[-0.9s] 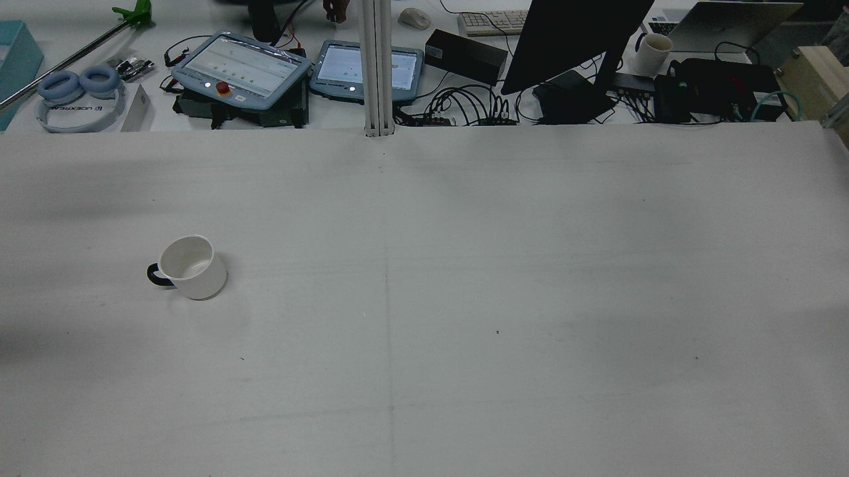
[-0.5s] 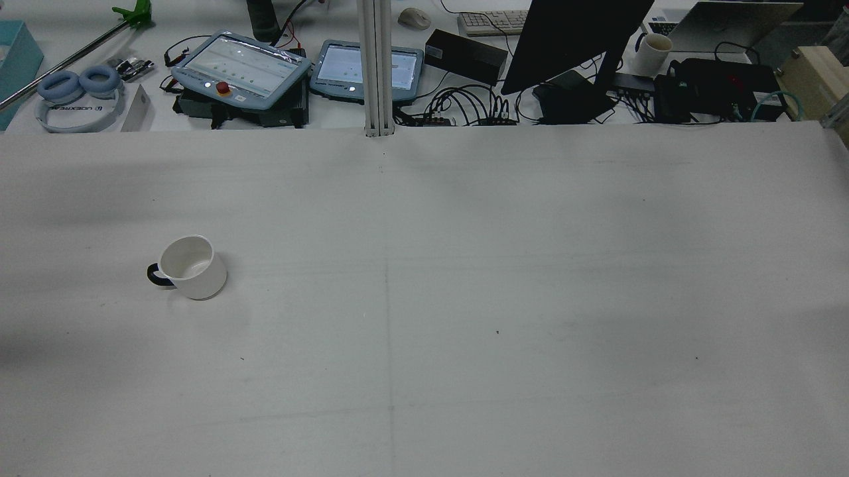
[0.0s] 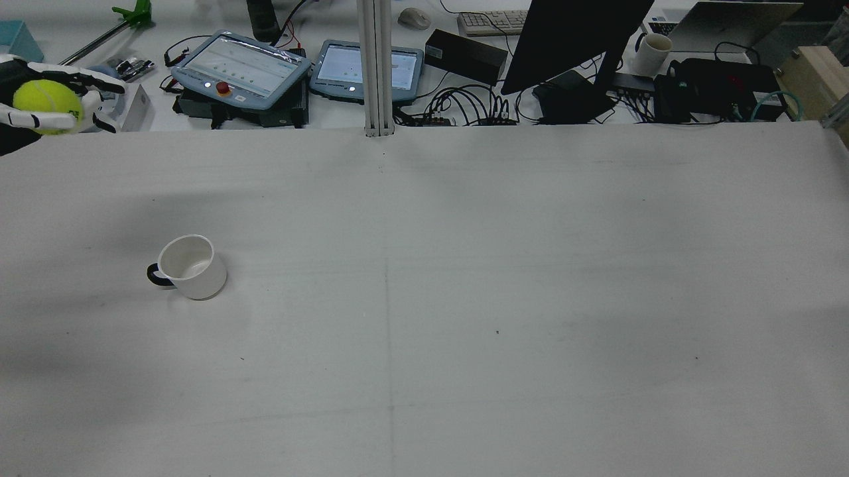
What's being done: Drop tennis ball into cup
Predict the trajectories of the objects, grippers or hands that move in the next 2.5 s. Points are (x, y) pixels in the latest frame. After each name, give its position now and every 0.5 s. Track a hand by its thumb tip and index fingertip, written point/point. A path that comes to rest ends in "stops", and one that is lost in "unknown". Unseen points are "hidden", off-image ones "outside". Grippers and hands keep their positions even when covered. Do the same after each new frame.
yellow tennis ball: (46, 107) (124, 172) (140, 184) (182, 238) (194, 268) (191, 268)
robot hand: (73, 122)/(114, 130) (145, 191)/(174, 192) (153, 197)/(183, 198) (160, 201)/(188, 164) (157, 167)/(182, 131) (75, 58)/(92, 26)

